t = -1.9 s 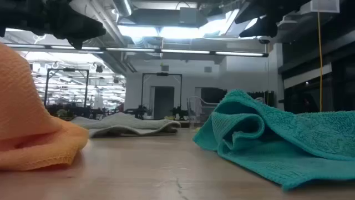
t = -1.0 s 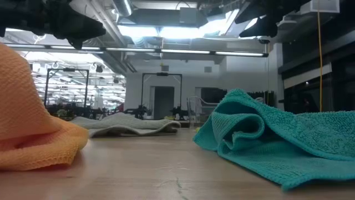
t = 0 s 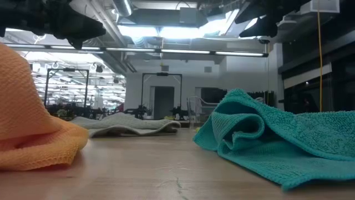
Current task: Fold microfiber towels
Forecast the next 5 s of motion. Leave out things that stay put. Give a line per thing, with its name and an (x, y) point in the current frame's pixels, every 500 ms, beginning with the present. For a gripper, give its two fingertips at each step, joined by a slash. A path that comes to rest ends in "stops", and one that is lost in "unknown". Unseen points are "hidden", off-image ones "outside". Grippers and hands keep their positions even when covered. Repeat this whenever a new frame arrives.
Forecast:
robot's left gripper: (106, 32)/(103, 27) (106, 32)/(103, 27) (106, 32)/(103, 27) (106, 32)/(103, 27) (106, 32)/(103, 27) (106, 32)/(103, 27) (106, 32)/(103, 27) (106, 32)/(103, 27) (106, 29)/(103, 26) (107, 19)/(104, 12) (109, 22)/(107, 15)
robot's right gripper: (235, 23)/(239, 36) (235, 23)/(239, 36) (234, 22)/(239, 35) (245, 38)/(247, 48) (246, 40)/(249, 49) (246, 39)/(248, 49) (263, 43)/(258, 59) (270, 88)/(271, 98) (266, 92)/(268, 102) (239, 99)/(244, 107) (222, 125)/(232, 123)

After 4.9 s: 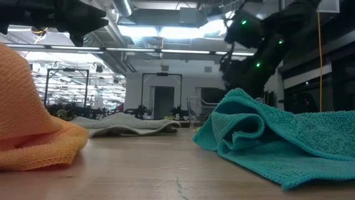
yellow microfiber towel: (233, 129) (233, 129) (233, 129) (226, 123) (221, 115) (218, 112) (220, 118) (223, 125) (224, 128) stops
robot's right gripper: (223, 120)/(232, 119) (216, 124)/(225, 123) (223, 125)/(227, 124) (221, 106)/(221, 106) (213, 90)/(214, 90) (211, 86)/(211, 86) (208, 83)/(210, 85) (234, 84)/(234, 85) (265, 91)/(263, 91) (268, 114)/(261, 112) (253, 109)/(245, 105)

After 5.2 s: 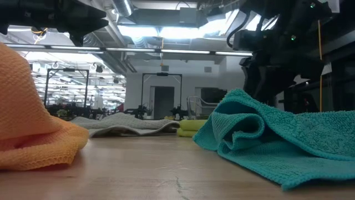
yellow microfiber towel: (224, 128) (224, 128) (224, 128) (224, 128) (224, 128) (222, 128) (222, 125) (225, 79) (223, 71) (219, 84) (216, 98)
robot's left gripper: (109, 23)/(107, 16) (108, 34)/(106, 28) (109, 20)/(106, 14) (108, 20)/(105, 12) (109, 21)/(106, 14) (109, 21)/(106, 14) (109, 25)/(105, 18) stops
robot's right gripper: (253, 109)/(243, 104) (253, 109)/(243, 104) (281, 115)/(257, 111) (277, 138)/(255, 125) (261, 142)/(242, 127) (252, 144)/(241, 134) (241, 127)/(240, 127) (226, 59)/(226, 59) (225, 53)/(225, 53) (222, 65)/(222, 65) (223, 85)/(223, 85)

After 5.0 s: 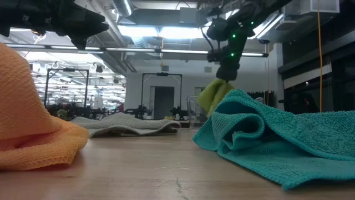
yellow microfiber towel: (216, 98) (216, 103) (217, 110) (218, 112) (218, 112) (218, 113) (215, 117) stops
robot's right gripper: (223, 85)/(223, 85) (223, 93)/(224, 93) (231, 101)/(231, 100) (229, 86)/(229, 85) (226, 90)/(229, 90) (225, 113)/(228, 114) (218, 128)/(222, 129) (215, 116)/(219, 117) (215, 109)/(216, 110) (215, 119)/(214, 119) (213, 127)/(214, 127)

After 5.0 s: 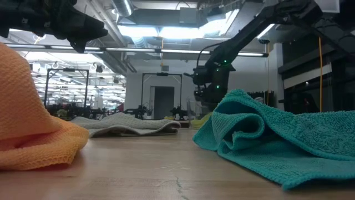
robot's right gripper: (213, 127)/(214, 127) (211, 127)/(214, 128) (216, 126)/(219, 126) (223, 110)/(226, 110) (240, 99)/(243, 99) (246, 65)/(248, 66) (276, 79)/(278, 81) (243, 76)/(244, 82) (200, 51)/(199, 56) (160, 83)/(161, 85) (132, 83)/(133, 84)

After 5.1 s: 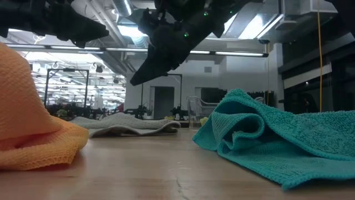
robot's right gripper: (132, 83)/(132, 84) (132, 83)/(133, 85) (131, 83)/(134, 85) (131, 83)/(134, 85) (145, 94)/(145, 96) (119, 107)/(116, 104) (110, 124)/(108, 114) (99, 136)/(98, 125) (104, 128)/(102, 120) (96, 142)/(97, 136) (104, 139)/(105, 139)

